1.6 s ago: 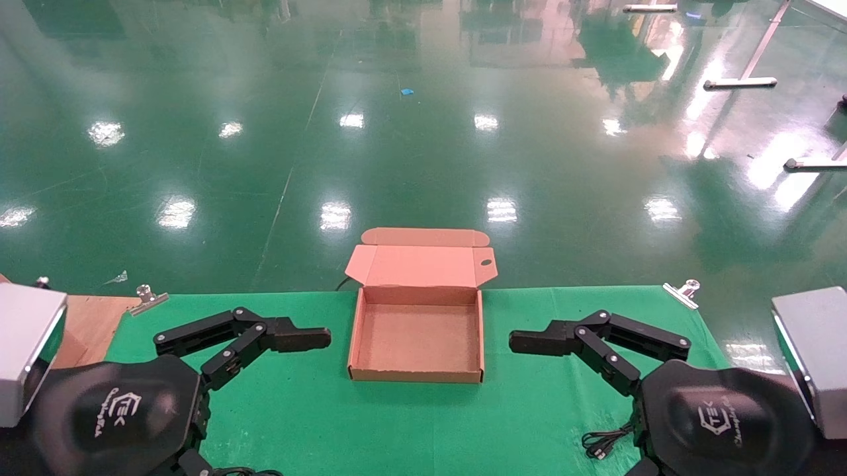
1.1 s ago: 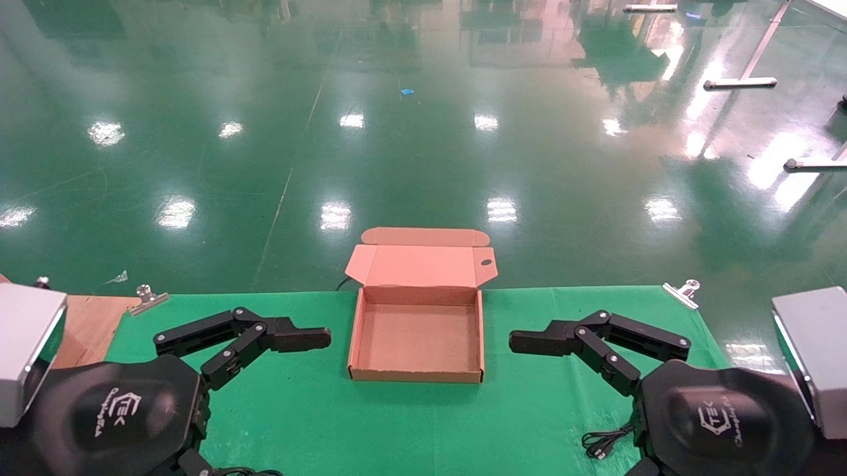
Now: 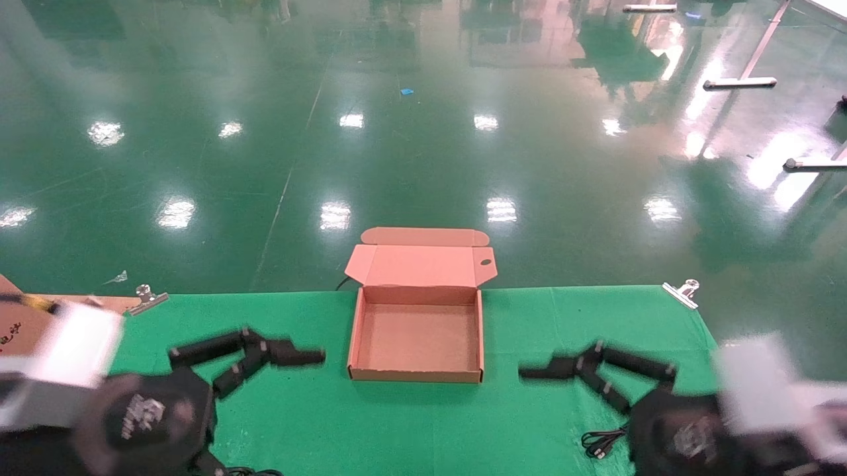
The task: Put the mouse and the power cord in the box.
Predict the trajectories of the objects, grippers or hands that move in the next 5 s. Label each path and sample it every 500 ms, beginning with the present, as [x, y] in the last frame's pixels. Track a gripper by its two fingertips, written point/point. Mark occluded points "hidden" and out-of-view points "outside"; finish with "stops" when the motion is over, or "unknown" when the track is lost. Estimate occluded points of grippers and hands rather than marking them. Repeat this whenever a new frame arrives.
robot's left gripper: [314, 472]/[317, 368] [271, 472]/[281, 396] outside/[243, 427] outside/[234, 426] outside/[224, 439] outside/[232, 472] outside/[230, 446] outside/[229, 445] outside/[227, 444] outside/[226, 452] outside/[224, 468]
robot's right gripper: outside/[522, 412] outside/[570, 431] [625, 461]/[601, 405] [621, 431]/[601, 382] [630, 440]/[610, 388] [637, 468]/[615, 413] outside/[617, 426] [636, 465]/[615, 412] [635, 469]/[616, 416] [627, 465]/[612, 423] [621, 459]/[614, 439]

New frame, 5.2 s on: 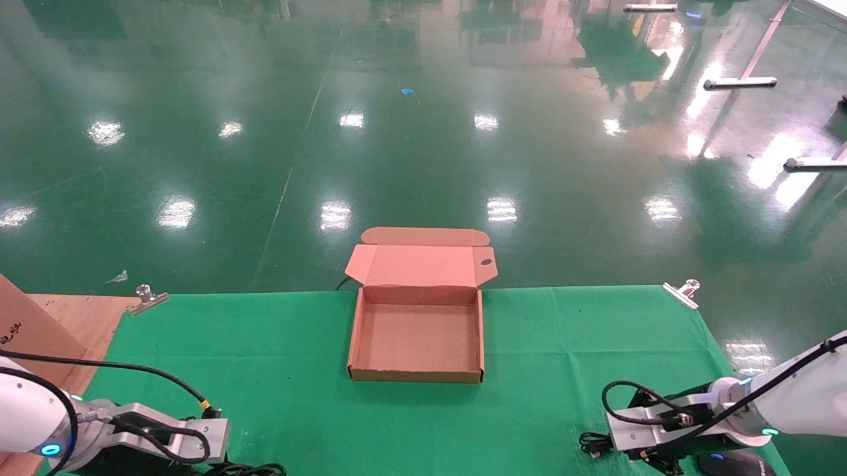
black wired mouse: [733, 464] [703, 457] [584, 377] [478, 303] [458, 246] [474, 271] [479, 288] [485, 305] [461, 308] [446, 313] [451, 323]
bundled black power cord: [232, 472] [234, 472] [285, 346] [332, 223] [339, 231] [416, 288] [414, 304] [412, 321] [415, 332] stops
robot's left gripper: outside/[221, 474] outside/[224, 465] [261, 381]/[266, 368] [306, 258]/[309, 246] [331, 243]/[333, 232] [389, 283]/[392, 273] [400, 313]/[401, 304] [406, 315]/[407, 304] [383, 300]/[383, 277] [317, 295]/[312, 258] [300, 298]/[293, 254]
robot's right gripper: [619, 456]/[615, 444] [599, 434]/[597, 429] [539, 351]/[537, 347] [460, 251]/[459, 247] [443, 215]/[442, 211] [464, 235]/[463, 231] [477, 268]/[476, 265] [468, 268]/[467, 265] [440, 260]/[439, 256] [420, 274]/[420, 271] [413, 308]/[412, 305]

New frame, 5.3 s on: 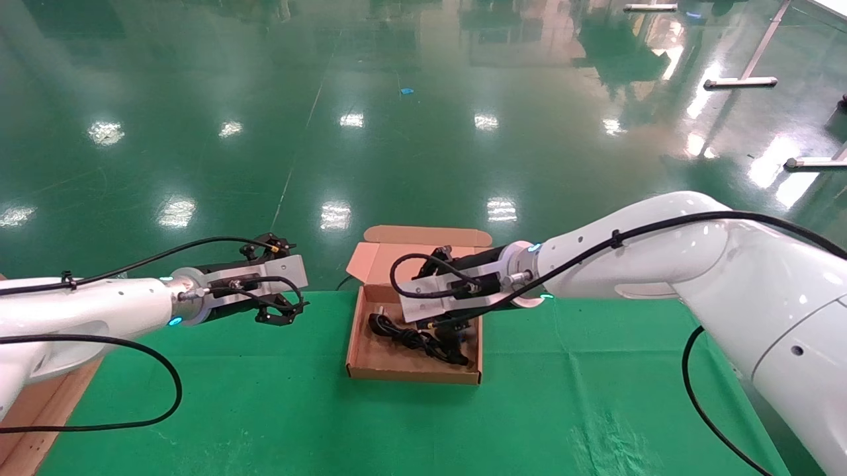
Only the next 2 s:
robot's left gripper: [300, 298]/[293, 254] [306, 300]/[298, 256] [342, 304]/[325, 259] [362, 303]/[338, 254] [357, 327]/[335, 263]
robot's right gripper: [413, 310]/[412, 304] [414, 322]/[409, 299] [402, 362]/[404, 314] [408, 383]/[421, 318] [444, 408]/[460, 328]

